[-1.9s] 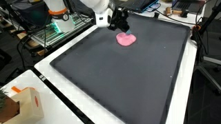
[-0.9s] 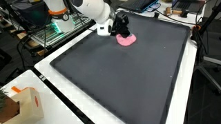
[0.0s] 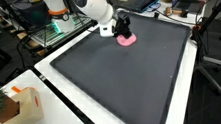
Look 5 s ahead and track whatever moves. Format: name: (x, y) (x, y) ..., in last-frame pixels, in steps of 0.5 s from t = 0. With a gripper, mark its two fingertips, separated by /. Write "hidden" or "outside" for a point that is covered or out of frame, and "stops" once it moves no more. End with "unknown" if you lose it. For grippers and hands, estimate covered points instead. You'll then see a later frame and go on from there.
teal plastic spoon: hidden hidden hidden hidden hidden hidden hidden (129, 24) (131, 18) (130, 16) (130, 14)
gripper: (122, 35)/(128, 29) (124, 35)/(128, 30) (123, 35)/(129, 30) (124, 35)/(129, 30) (124, 35)/(129, 30) (124, 34)/(129, 30) (124, 33)/(129, 28) (128, 23)/(134, 17) (129, 13)/(135, 7) (128, 8)/(134, 5) (130, 4)/(136, 1)

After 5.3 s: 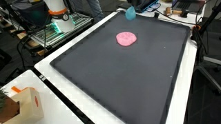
teal plastic spoon: (131, 13) (135, 15) (139, 18) (144, 20) (142, 24) (140, 27) (139, 29) (140, 29) (141, 28) (143, 23) (141, 21)
gripper: (130, 4)/(137, 0) (134, 6)/(140, 2) (142, 10)/(146, 4) (142, 18)/(145, 11) (140, 23)/(143, 16) (139, 25)/(143, 19) (137, 27)/(142, 22) (137, 28)/(142, 22) (139, 25)/(144, 20) (141, 19)/(146, 13) (140, 13)/(146, 8)

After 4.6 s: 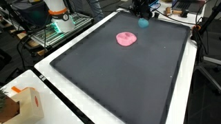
teal plastic spoon: (143, 22) (140, 20) (131, 22) (129, 22) (125, 27) (121, 33) (116, 36) (115, 38) (116, 39) stops
gripper: (141, 18)/(147, 12) (139, 13)/(145, 8) (130, 13)/(137, 10) (128, 13)/(135, 10) (126, 17)/(134, 15) (121, 23)/(129, 24) (119, 27)/(126, 29) (118, 29)/(125, 31) (120, 30)/(126, 32) (123, 31)/(129, 33) (121, 33)/(127, 35)

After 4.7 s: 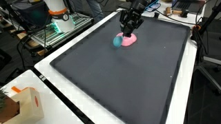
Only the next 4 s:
teal plastic spoon: (118, 41) (115, 40) (112, 40) (112, 40) (112, 40) (112, 39) (117, 35) (125, 28) (127, 23)
gripper: (122, 32)/(128, 34) (120, 32)/(126, 34) (117, 32)/(122, 35) (116, 33)/(121, 35) (116, 33)/(122, 35) (117, 32)/(122, 35) (122, 27)/(128, 29) (129, 19)/(135, 19) (129, 11)/(136, 10)

